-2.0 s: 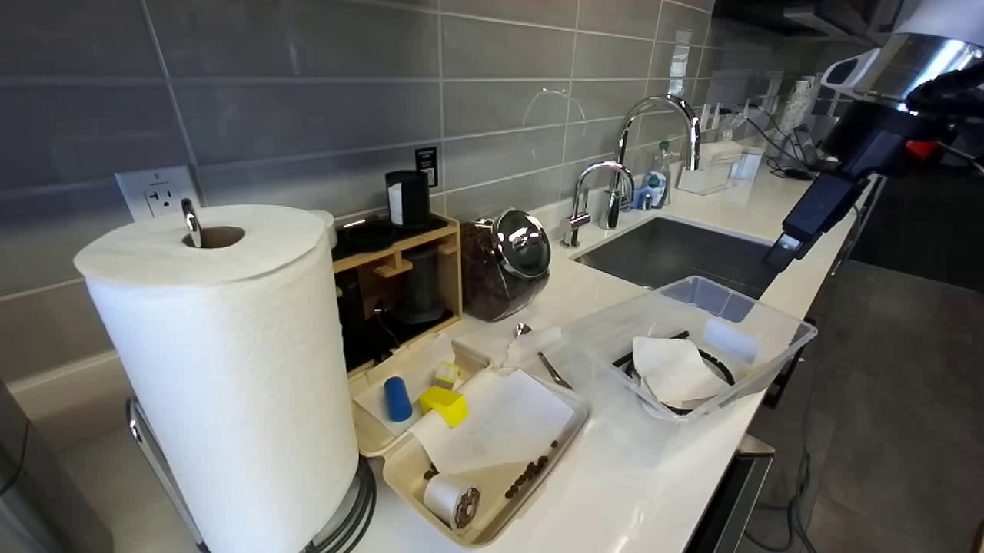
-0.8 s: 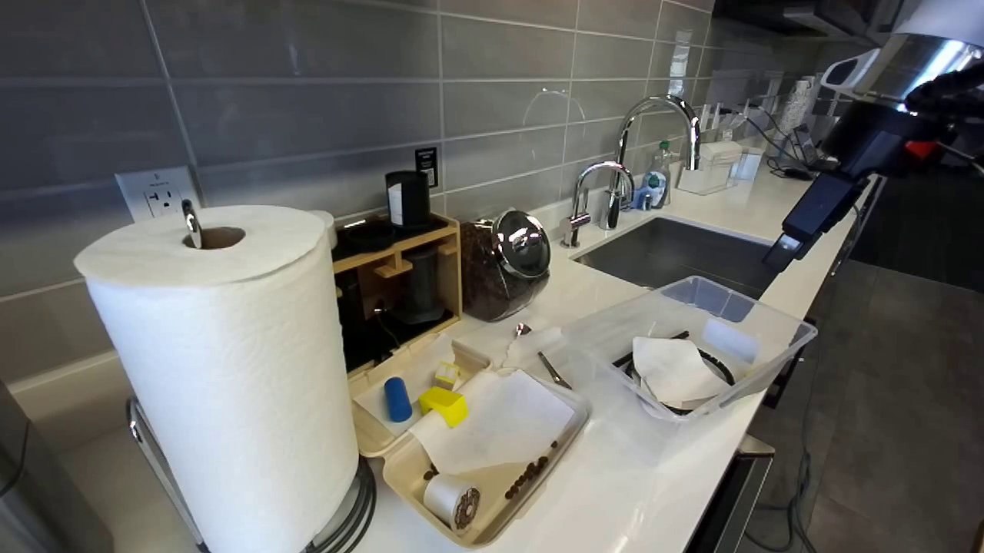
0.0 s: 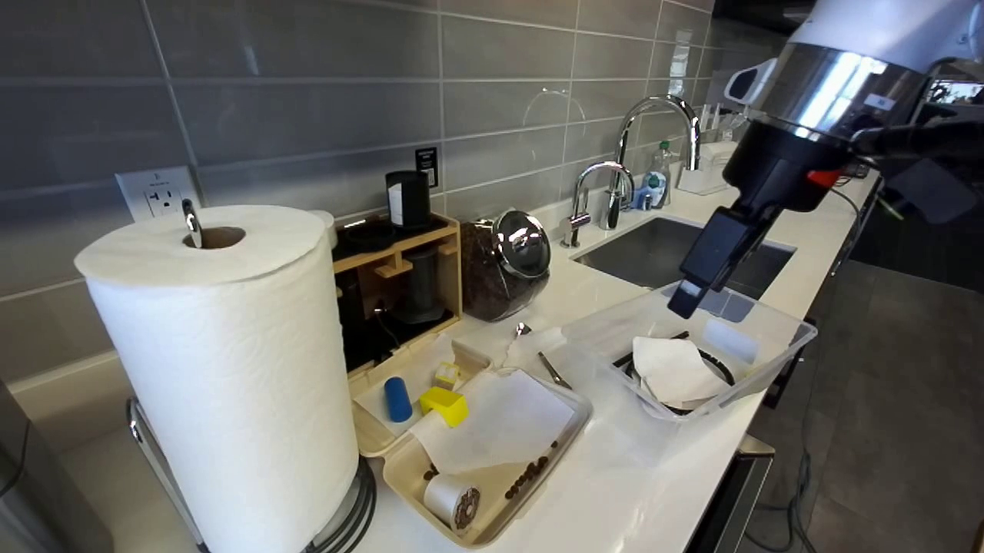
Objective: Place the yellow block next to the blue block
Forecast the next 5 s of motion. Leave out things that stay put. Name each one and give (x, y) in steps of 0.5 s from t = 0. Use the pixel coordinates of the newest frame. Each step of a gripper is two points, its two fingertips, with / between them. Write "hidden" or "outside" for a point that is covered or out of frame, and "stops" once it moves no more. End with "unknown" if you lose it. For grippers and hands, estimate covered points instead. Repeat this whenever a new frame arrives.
gripper: (708, 287)/(679, 311) (616, 291)/(572, 316) (550, 318)/(502, 353) (543, 315)/(495, 350) (508, 334)/(461, 370) (474, 352)/(429, 386) (472, 363)/(430, 397) (467, 382)/(433, 411) (464, 391)/(435, 417) (457, 395)/(435, 413) (451, 393)/(436, 406)

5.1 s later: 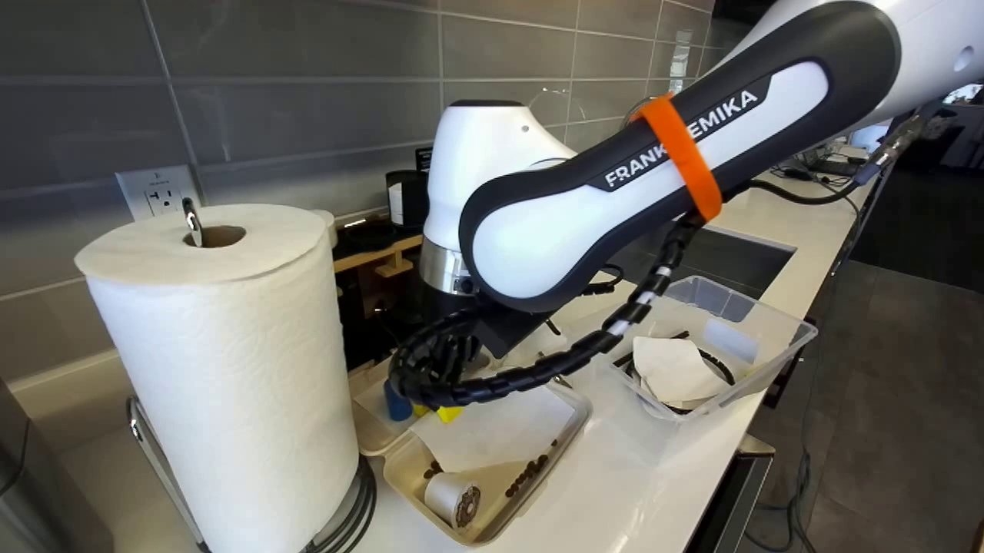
yellow block: (438, 401) (427, 378) (417, 358) (415, 379) (413, 392) stops
blue cylindrical block: (397, 399) (397, 399) (397, 399) (390, 402) (381, 405) (375, 406) (368, 411) (361, 417) (355, 422) stops
gripper: (450, 391)/(434, 404) (435, 369)/(418, 380) (432, 348)/(414, 355) (432, 370)/(413, 377) (430, 377)/(394, 390) (458, 359)/(401, 386) (516, 347)/(468, 383) (550, 330)/(529, 370) (629, 288)/(617, 325) (698, 237)/(684, 267) (689, 247)/(674, 278)

